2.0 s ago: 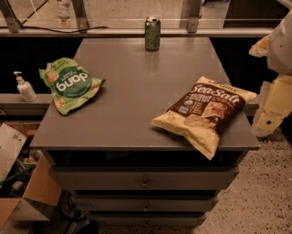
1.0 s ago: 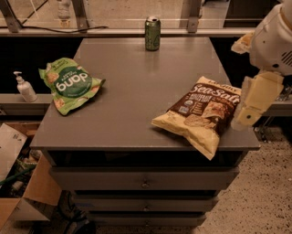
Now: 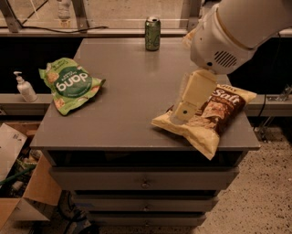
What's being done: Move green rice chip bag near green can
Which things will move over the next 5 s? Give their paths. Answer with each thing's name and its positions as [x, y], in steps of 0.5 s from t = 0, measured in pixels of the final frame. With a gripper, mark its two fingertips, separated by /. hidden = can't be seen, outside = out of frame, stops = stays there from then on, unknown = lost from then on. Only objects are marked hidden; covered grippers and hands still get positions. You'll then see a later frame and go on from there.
green rice chip bag: [71, 85] [71, 85] [71, 85] [71, 85] [71, 85] [71, 85] [71, 85] [71, 84] [69, 82] [68, 79] [68, 78]
robot gripper: [176, 122]/[184, 42] [152, 126]/[166, 49] [122, 126]/[142, 60] [98, 124]/[123, 69] [90, 121]/[116, 73] [86, 118]/[111, 75] [80, 110]/[103, 76] [73, 105]/[92, 77] [69, 101]/[85, 80] [65, 98]/[78, 83] [64, 95]/[71, 88]

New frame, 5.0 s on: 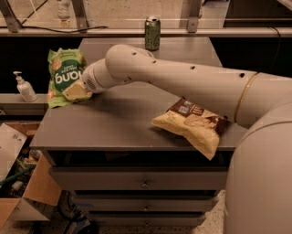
green rice chip bag: [68, 78] [68, 78] [68, 77] [85, 70] [89, 68] [100, 68] [121, 66] [142, 61] [161, 57] [168, 53] [170, 49]
robot gripper: [64, 95]/[71, 88] [64, 93]/[70, 89] [64, 93]/[70, 89] [82, 81]/[87, 77] [87, 77]/[92, 74] [98, 75]/[103, 72] [120, 73]/[124, 69] [140, 67]/[144, 64] [158, 62]/[162, 59] [165, 56]/[169, 53] [168, 51]/[172, 48]

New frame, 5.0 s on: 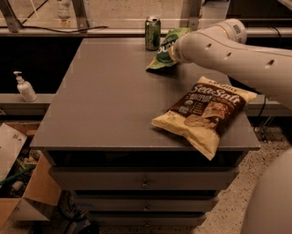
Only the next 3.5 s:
green rice chip bag: [170, 49] [166, 48] [164, 47] stops
robot gripper: [168, 51]/[172, 48] [164, 50]/[168, 47] [163, 49]/[167, 46] [162, 50]/[166, 46] [151, 55]/[169, 43] [140, 61]/[172, 40] [139, 61]/[174, 40] [141, 59]/[179, 37]

